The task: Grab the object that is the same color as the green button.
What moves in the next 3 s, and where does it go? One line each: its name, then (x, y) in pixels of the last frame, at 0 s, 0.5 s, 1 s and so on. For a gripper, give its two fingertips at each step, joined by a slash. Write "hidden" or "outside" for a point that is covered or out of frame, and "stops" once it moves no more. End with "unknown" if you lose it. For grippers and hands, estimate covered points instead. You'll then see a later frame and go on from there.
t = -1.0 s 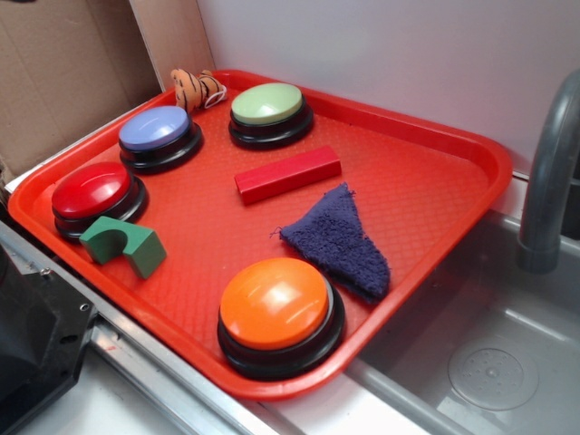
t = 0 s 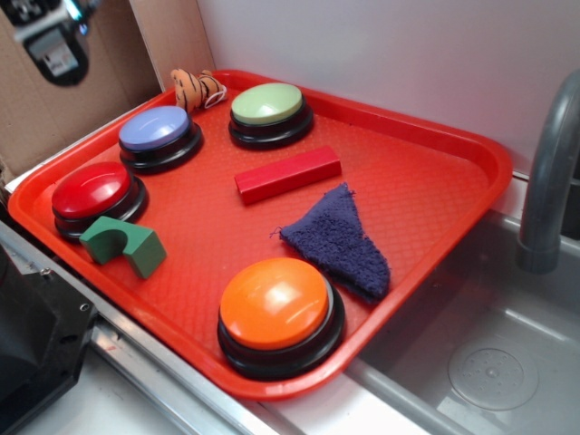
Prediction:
green arch block: (124, 245) (124, 245) (124, 245) (131, 245) (139, 243) (149, 214) (167, 139)
robot's right gripper: (93, 42)/(96, 74) (146, 91)/(109, 146) (156, 163)/(119, 222) (174, 205)/(140, 260) (182, 215)/(157, 262) (180, 214)/(174, 239) (174, 134)/(192, 152)

